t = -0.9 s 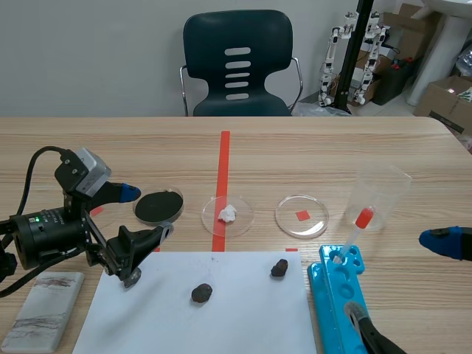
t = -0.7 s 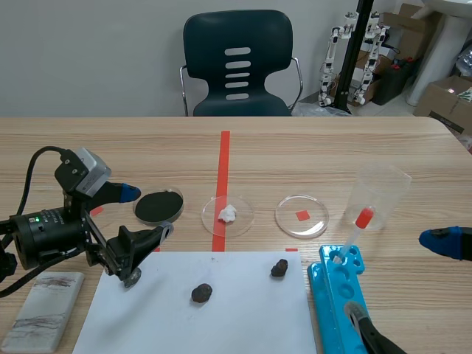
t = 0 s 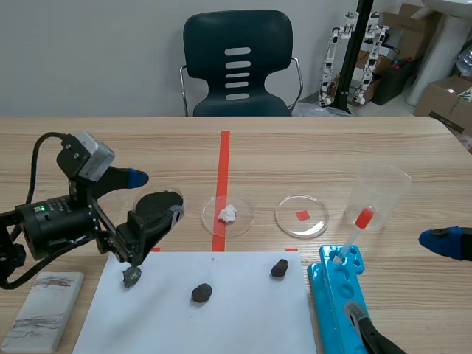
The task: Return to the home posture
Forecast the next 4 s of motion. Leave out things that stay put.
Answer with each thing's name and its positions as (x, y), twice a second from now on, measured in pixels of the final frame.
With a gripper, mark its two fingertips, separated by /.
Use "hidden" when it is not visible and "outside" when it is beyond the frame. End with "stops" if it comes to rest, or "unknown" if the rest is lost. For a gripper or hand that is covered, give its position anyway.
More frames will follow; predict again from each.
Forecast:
robot's left gripper: (146, 183)/(175, 209) (147, 179)/(176, 222) (125, 155)/(154, 225) (116, 112)/(150, 205) (117, 115)/(150, 210) (117, 115)/(150, 210) (117, 115)/(150, 210) (118, 122)/(151, 215) (118, 122)/(151, 215)

